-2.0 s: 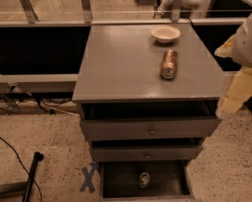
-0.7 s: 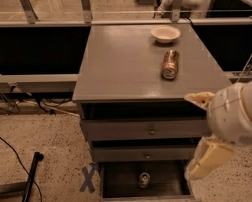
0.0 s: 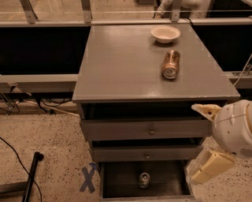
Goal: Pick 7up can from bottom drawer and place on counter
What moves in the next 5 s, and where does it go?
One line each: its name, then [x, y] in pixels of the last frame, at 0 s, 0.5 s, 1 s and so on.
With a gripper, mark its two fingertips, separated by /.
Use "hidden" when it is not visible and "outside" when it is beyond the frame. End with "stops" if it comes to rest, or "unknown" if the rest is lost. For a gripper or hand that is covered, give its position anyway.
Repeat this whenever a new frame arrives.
white robot gripper with yellow fingers: [192, 107]/[191, 181] [185, 135]/[176, 196] [180, 150]/[168, 200] [183, 155]/[167, 200] [187, 165]/[170, 200] [189, 172]/[171, 200] [190, 175]/[172, 200] [178, 169]/[161, 200] [169, 165]/[152, 200] [162, 169]/[144, 200] [156, 170]/[139, 200]

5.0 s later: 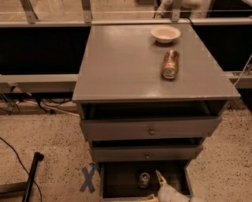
green and silver 7up can: [144, 180] [144, 180] [144, 180] [144, 180] [144, 180] [144, 180] [144, 180] [144, 180] [145, 179] [150, 178] [159, 178]
white robot gripper with yellow fingers: [156, 170]/[139, 200] [157, 168]/[138, 195] [156, 166]/[136, 191] [154, 166]/[134, 190] [152, 167]/[133, 191] [151, 168]/[134, 189] [149, 168]/[134, 187] [147, 173]/[138, 183] [148, 172]/[139, 182] [153, 170]/[143, 182] [163, 169]/[154, 184]

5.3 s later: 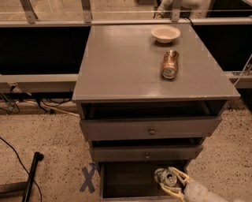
green and silver 7up can: [165, 177] [163, 185] [161, 193] [160, 199] [161, 192] [170, 165] [177, 139] [183, 114] [186, 102] [189, 95] [199, 79]
white robot gripper with yellow fingers: [169, 168]/[161, 185] [164, 174]/[160, 191] [160, 181]/[159, 198] [156, 186]/[158, 200] [157, 178]/[165, 200] [164, 150]/[173, 175] [170, 123]/[180, 148] [177, 96]/[186, 122] [179, 84]/[188, 110] [183, 77]/[190, 102] [195, 61]/[198, 84]

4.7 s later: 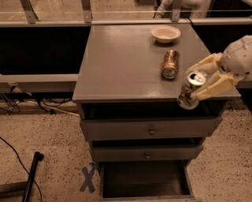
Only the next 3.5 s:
green and silver 7up can: [193, 90] [203, 75] [212, 70] [215, 69] [214, 72] [213, 73] stops
white robot gripper with yellow fingers: [187, 72]/[193, 96] [199, 57]/[202, 80] [209, 53]/[209, 73] [215, 54]/[213, 70] [214, 56]/[211, 72] [214, 55]/[210, 75] [215, 54]/[209, 77] [219, 48]/[213, 80]

